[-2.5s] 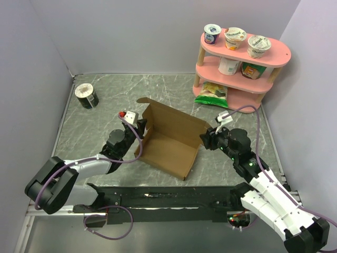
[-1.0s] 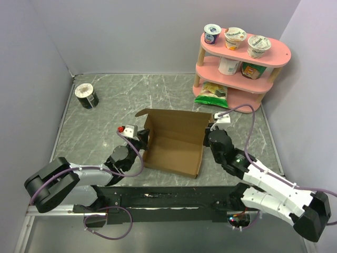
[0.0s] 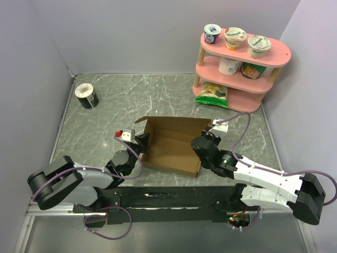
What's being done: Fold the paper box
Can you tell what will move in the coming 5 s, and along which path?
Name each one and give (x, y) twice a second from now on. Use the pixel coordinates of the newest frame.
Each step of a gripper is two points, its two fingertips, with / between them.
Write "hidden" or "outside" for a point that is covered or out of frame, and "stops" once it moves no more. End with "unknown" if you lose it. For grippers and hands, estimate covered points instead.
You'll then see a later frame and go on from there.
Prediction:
brown cardboard box: (173, 145) (172, 148) (172, 151) (172, 152) (172, 152) (172, 152) (172, 152) (172, 152) (171, 154) stops
robot's left gripper: (149, 133)/(150, 133) (148, 136)/(148, 136) (147, 143)/(147, 143) (144, 146)/(145, 146) (130, 136)/(142, 138) (132, 119)/(149, 124) (141, 102)/(157, 107) (143, 134)/(155, 136) (141, 146)/(150, 146) (140, 149)/(146, 149) (135, 135)/(149, 135)
robot's right gripper: (205, 132)/(205, 132) (203, 138)/(204, 138) (189, 159)/(208, 160) (180, 171)/(200, 169) (183, 184)/(200, 171) (194, 151)/(213, 138) (177, 129)/(197, 118) (173, 147)/(190, 140) (176, 160)/(193, 155) (177, 160)/(194, 158) (189, 148)/(206, 143)

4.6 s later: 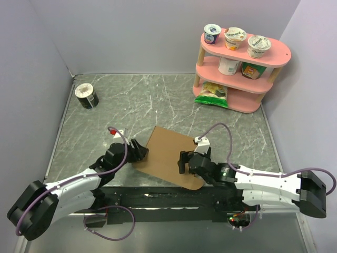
brown cardboard box: (171, 155) (171, 155) (171, 155) (171, 155) (172, 151) (175, 141) (171, 152) (171, 152) (171, 151) (172, 147) (176, 132)
robot's left gripper: (139, 150)/(147, 149) (135, 137)/(149, 136) (131, 143)/(143, 142) (134, 144)/(145, 143) (133, 141)/(144, 140) (134, 138)/(145, 138) (128, 119)/(139, 120) (126, 118)/(137, 118) (123, 125)/(132, 124) (123, 125)/(133, 127) (125, 122)/(134, 127)
robot's right gripper: (179, 161)/(196, 158) (190, 147)/(206, 141) (187, 135)/(200, 128) (189, 140)/(202, 134) (187, 133)/(191, 132) (187, 128)/(190, 127) (191, 130)/(194, 130) (188, 130)/(198, 129) (180, 132)/(187, 129) (180, 130)/(183, 130) (184, 127)/(186, 127)

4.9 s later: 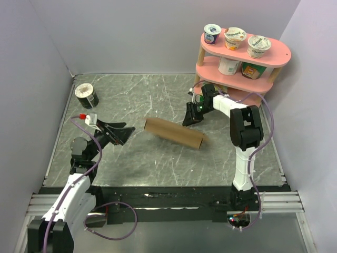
brown cardboard box: (174, 134) (182, 122) (177, 126) (181, 125) stops
robot's left gripper: (125, 123)/(134, 127) (138, 129)/(147, 135) (148, 121)/(157, 126) (151, 115)/(160, 121) (148, 106)/(156, 111) (147, 91)/(156, 97) (150, 92)/(159, 100) (151, 91)/(160, 101) (155, 89)/(161, 98) (160, 94)/(162, 97) (163, 95)/(163, 96)
robot's right gripper: (183, 125)/(185, 125) (183, 128)/(187, 128) (185, 118)/(196, 118) (200, 109)/(215, 106) (213, 123)/(230, 123) (208, 128)/(223, 126) (209, 130)/(215, 128) (209, 130)/(213, 129) stops

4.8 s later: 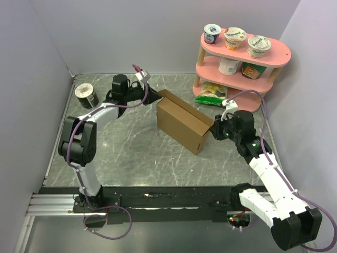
brown cardboard box: (184, 123) (180, 122) (174, 132) (173, 136) (175, 137) (175, 133) (172, 119) (173, 120) (176, 123) (178, 125) (178, 125)
robot's left gripper: (160, 95)/(162, 97) (160, 96)/(160, 96) (147, 116)/(147, 117) (143, 125)/(143, 125) (143, 125)/(143, 125) (144, 125)/(144, 125) (144, 126)/(144, 126) (146, 128)/(146, 128) (149, 132)/(150, 132) (151, 134)/(151, 134) (150, 136)/(151, 136)
robot's right gripper: (210, 128)/(212, 127) (208, 127)/(208, 127) (204, 128)/(205, 128) (201, 129)/(209, 127) (207, 131)/(211, 130) (207, 131)/(218, 130) (210, 124)/(223, 120) (199, 120)/(213, 113) (206, 110)/(220, 102) (205, 106)/(215, 96) (203, 97)/(211, 86)

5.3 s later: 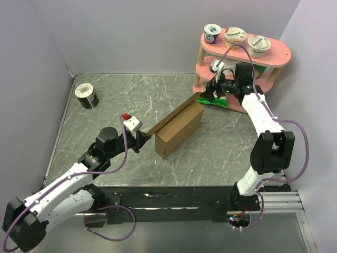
brown cardboard box: (178, 125) (177, 125) (176, 125) (175, 126) (175, 128) (175, 130) stops
robot's left gripper: (150, 136)/(150, 136) (150, 135)/(150, 135) (147, 133)/(147, 133) (145, 132)/(145, 132) (144, 132)/(144, 132) (144, 131)/(144, 131) (144, 129)/(144, 129) (134, 126)/(149, 132) (133, 124)/(145, 128) (139, 130)/(142, 132) (143, 126)/(143, 126)
robot's right gripper: (200, 95)/(207, 84) (197, 95)/(201, 89) (198, 96)/(198, 96) (199, 100)/(199, 100) (201, 104)/(201, 104) (204, 111)/(204, 111) (205, 116)/(205, 116) (205, 118)/(205, 118) stops

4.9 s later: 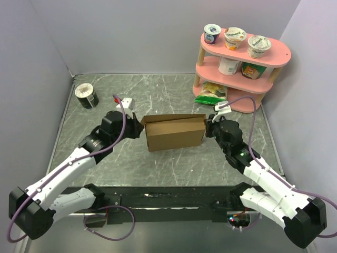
robot's left gripper: (143, 126)/(143, 126) (144, 123)/(144, 123) (145, 121)/(145, 121) (145, 120)/(145, 120) (145, 120)/(145, 120) (145, 122)/(145, 122) (146, 124)/(146, 124) (150, 123)/(150, 123) (150, 123)/(150, 123) (150, 123)/(150, 123) (140, 129)/(158, 131)
robot's right gripper: (205, 120)/(205, 120) (204, 119)/(204, 119) (204, 119)/(204, 119) (204, 119)/(204, 119) (204, 119)/(204, 119) (204, 119)/(204, 119) (204, 121)/(204, 121) (204, 132)/(218, 129) (196, 107)/(211, 104) (183, 110)/(196, 108) (184, 111)/(198, 109)

